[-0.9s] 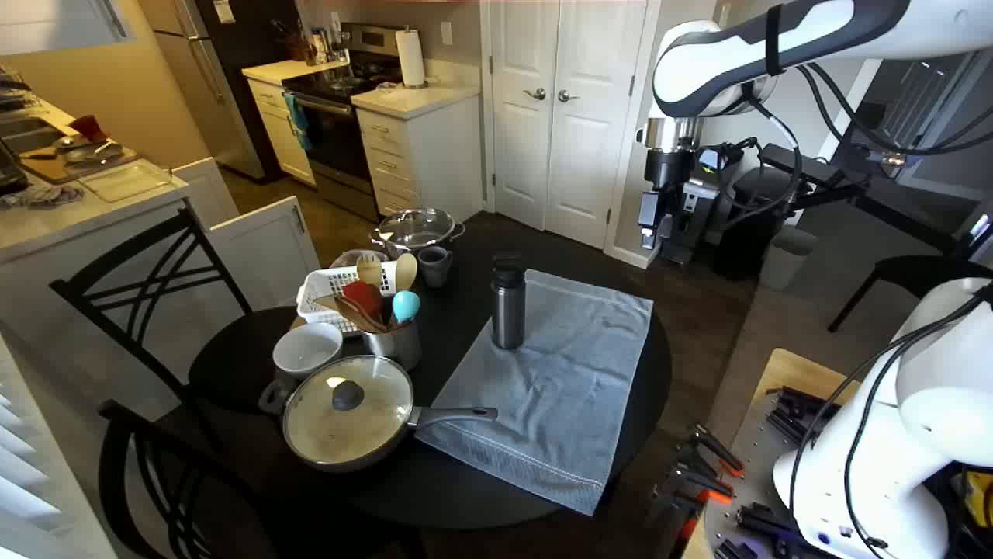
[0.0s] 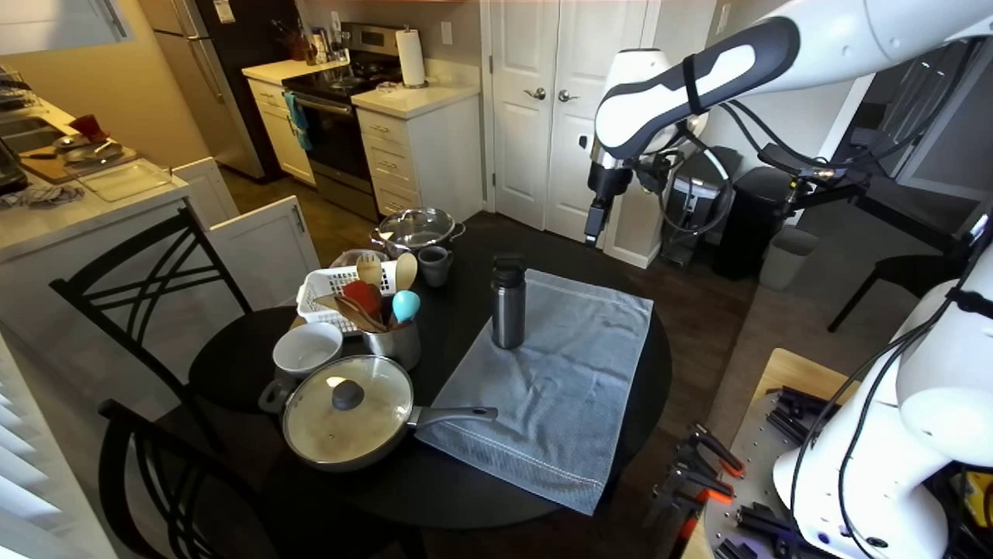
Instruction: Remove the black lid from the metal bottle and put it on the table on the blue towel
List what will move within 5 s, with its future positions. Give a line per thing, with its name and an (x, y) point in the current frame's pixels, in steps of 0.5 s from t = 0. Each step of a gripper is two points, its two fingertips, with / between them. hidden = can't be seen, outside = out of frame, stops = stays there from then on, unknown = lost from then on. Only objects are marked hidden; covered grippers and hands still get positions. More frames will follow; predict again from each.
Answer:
black bottle lid: (507, 269) (507, 269) (507, 269) (507, 269) (507, 269) (507, 269) (507, 269) (507, 263) (505, 252) (503, 241) (516, 240)
gripper: (600, 230)/(590, 249) (541, 226)/(543, 249) (518, 240)/(529, 261) (513, 230)/(522, 251) (519, 235)/(522, 257) (518, 244)/(517, 264) (512, 249)/(509, 269) (511, 257)/(509, 268) (509, 259)/(508, 264) (503, 238)/(502, 243) (509, 215)/(508, 220)

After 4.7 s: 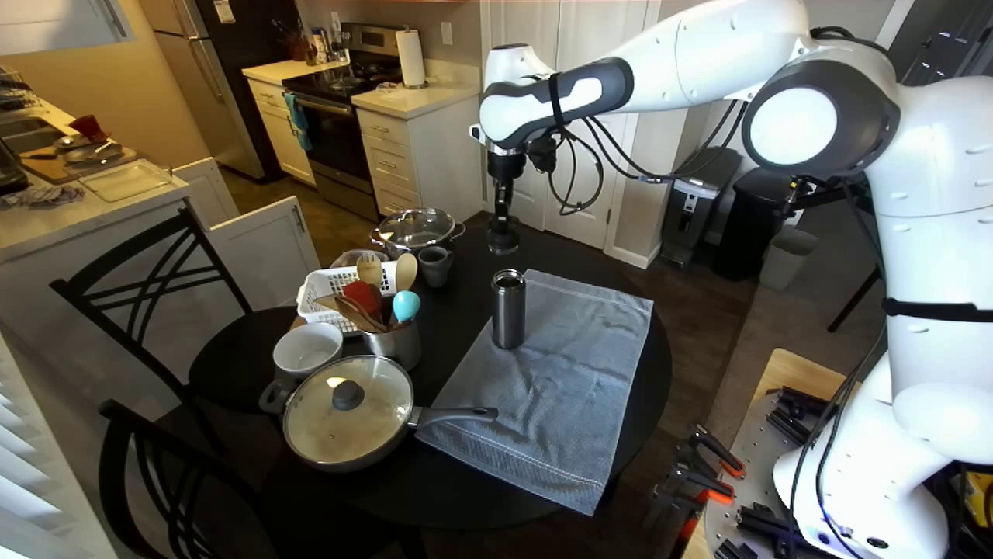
black bottle lid: (503, 236) (528, 244) (554, 253) (576, 275) (581, 303) (591, 327) (605, 341) (597, 342) (597, 347) (595, 351) (593, 354)
gripper: (504, 223)/(503, 228) (516, 206)/(515, 211) (560, 197)/(559, 201) (578, 260)/(577, 266) (576, 291)/(576, 297) (597, 319)/(597, 326) (607, 330)/(606, 336) (596, 330)/(595, 337) (599, 336)/(598, 342) (597, 333)/(594, 344) (597, 321)/(590, 343)

